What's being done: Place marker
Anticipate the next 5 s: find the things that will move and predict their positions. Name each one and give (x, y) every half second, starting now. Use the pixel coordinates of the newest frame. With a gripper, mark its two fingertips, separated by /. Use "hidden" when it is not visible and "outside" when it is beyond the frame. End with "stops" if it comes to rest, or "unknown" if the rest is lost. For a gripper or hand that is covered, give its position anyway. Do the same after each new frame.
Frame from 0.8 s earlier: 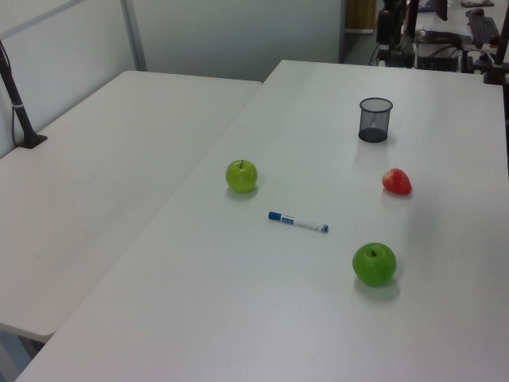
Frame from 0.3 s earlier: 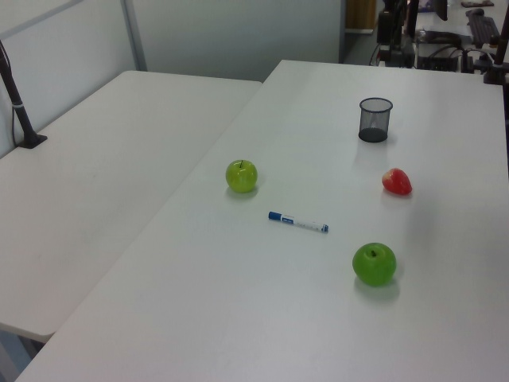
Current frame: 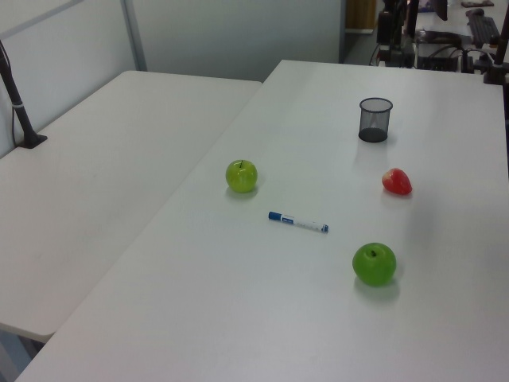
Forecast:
blue and white marker: (298, 222) (298, 222) (298, 222) (298, 222) (298, 222) (298, 222) (298, 222) (298, 223) (298, 222) (299, 192) (317, 136)
black robot gripper: (383, 61)/(392, 49) (358, 73)/(369, 58) (310, 120)/(326, 100) (286, 172)/(303, 151) (272, 211)/(288, 188) (269, 224)/(283, 205) (272, 224)/(279, 214) (273, 222)/(278, 216) (273, 221)/(277, 215) (273, 189)/(277, 184) (290, 134)/(294, 129)

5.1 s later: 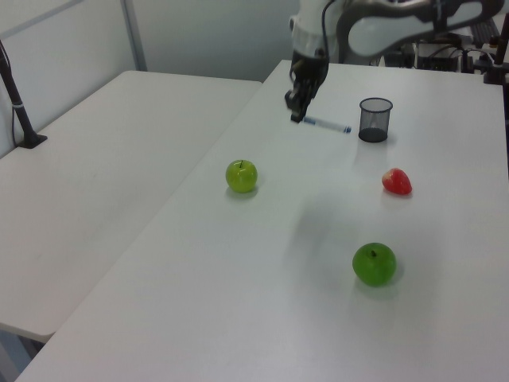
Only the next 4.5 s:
blue and white marker: (321, 123) (351, 92) (369, 77) (369, 78) (363, 88) (366, 94) (368, 108) (371, 115) stops
black robot gripper: (294, 122)/(298, 117) (326, 92)/(329, 87) (345, 76)/(349, 72) (348, 74)/(352, 70) (344, 81)/(347, 77) (346, 87)/(350, 82) (342, 87)/(354, 79) (340, 86)/(359, 73) (339, 88)/(357, 74) (357, 79)/(371, 64)

